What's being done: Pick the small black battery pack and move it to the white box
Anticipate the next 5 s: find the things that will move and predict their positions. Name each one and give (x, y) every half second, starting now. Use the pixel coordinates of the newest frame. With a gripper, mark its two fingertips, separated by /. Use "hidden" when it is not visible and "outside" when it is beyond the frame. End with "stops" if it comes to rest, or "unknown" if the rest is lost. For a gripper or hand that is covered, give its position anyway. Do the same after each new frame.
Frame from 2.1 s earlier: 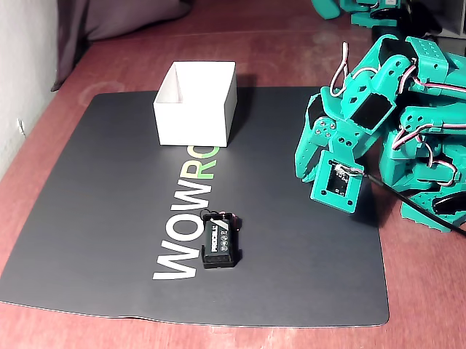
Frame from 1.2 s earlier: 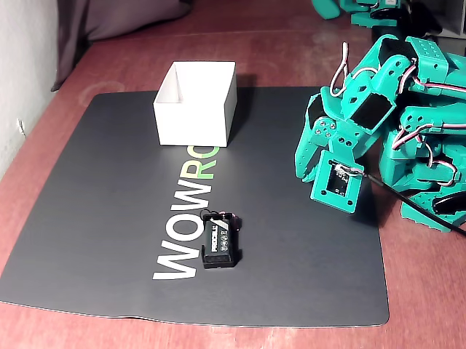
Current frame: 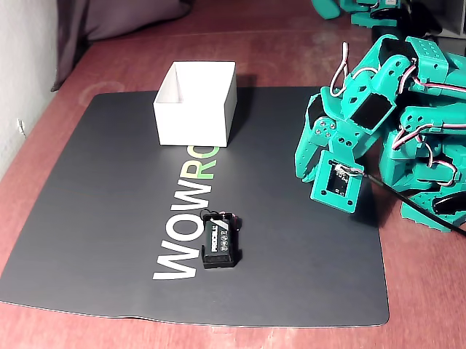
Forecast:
gripper: (293, 180)/(293, 179) (293, 180)/(293, 179) (293, 180)/(293, 179) (293, 180)/(293, 179) (271, 169)/(271, 168) (249, 166)/(249, 165) (241, 176)/(237, 165) (259, 205)/(246, 183) (251, 215)/(245, 193) (230, 228)/(228, 205) (235, 239)/(234, 217)

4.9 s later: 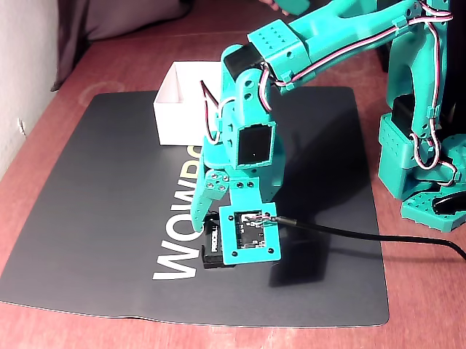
gripper: (234, 238)/(233, 215) (231, 246)/(230, 224) (235, 254)/(235, 231) (230, 258)/(230, 235) (226, 258)/(226, 242) (226, 257)/(226, 242) (226, 257)/(227, 242) (233, 254)/(235, 239) (233, 251)/(235, 236) (235, 246)/(237, 233) (236, 246)/(238, 233)

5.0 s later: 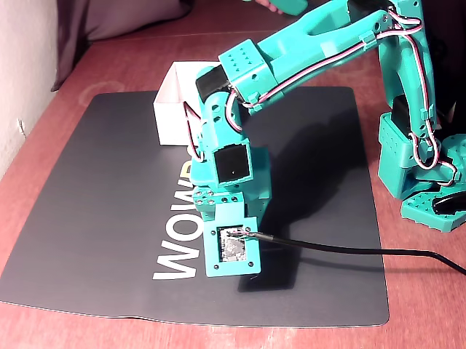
small black battery pack: hidden hidden (182, 145) (167, 105) (173, 57) hidden (199, 81) (199, 85) hidden hidden hidden
gripper: (236, 246)/(238, 233) (221, 230)/(222, 217) (191, 178)/(193, 167) (158, 112)/(162, 102) (168, 58)/(173, 49) (189, 60)/(194, 51) (192, 77)/(197, 68) (196, 96)/(197, 86) (196, 96)/(197, 85) (196, 96)/(197, 79) (156, 87)/(161, 70)

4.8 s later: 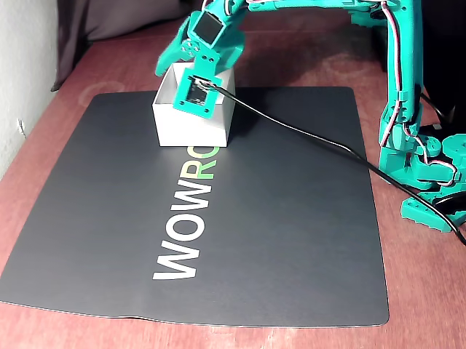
gripper: (178, 89)/(183, 73) (154, 112)/(161, 97) (151, 135)/(161, 120) (152, 138)/(162, 123) (180, 123)/(188, 109) (251, 151)/(255, 136) (266, 154)/(268, 144) (288, 164)/(288, 164) (295, 177)/(295, 177) (297, 182)/(297, 182) (297, 182)/(297, 182)

